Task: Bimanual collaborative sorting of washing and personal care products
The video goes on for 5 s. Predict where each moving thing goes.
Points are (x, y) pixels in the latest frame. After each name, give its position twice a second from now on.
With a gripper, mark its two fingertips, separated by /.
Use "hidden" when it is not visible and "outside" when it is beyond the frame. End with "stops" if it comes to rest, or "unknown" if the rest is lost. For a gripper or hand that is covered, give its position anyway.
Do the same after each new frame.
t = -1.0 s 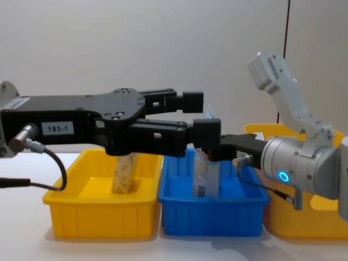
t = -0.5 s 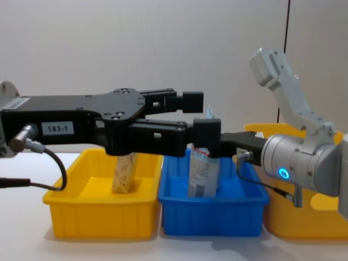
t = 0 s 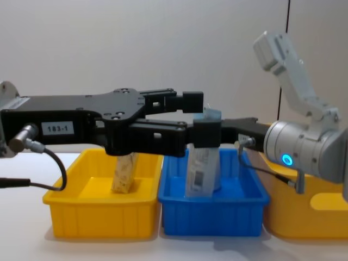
light blue and white tube: (203, 156) (224, 118) (245, 81) (276, 70) (302, 97) (313, 130) (327, 166) (338, 195) (336, 198) (334, 201) (334, 201)
right gripper: (204, 129)/(208, 127) (228, 90)/(232, 88) (251, 50)/(255, 48) (283, 39)/(287, 37) (306, 67)/(310, 66) (314, 99)/(318, 97) (311, 106)/(324, 100) (304, 107)/(327, 98) (283, 86)/(312, 76) (263, 65)/(298, 54) (260, 75)/(297, 63)

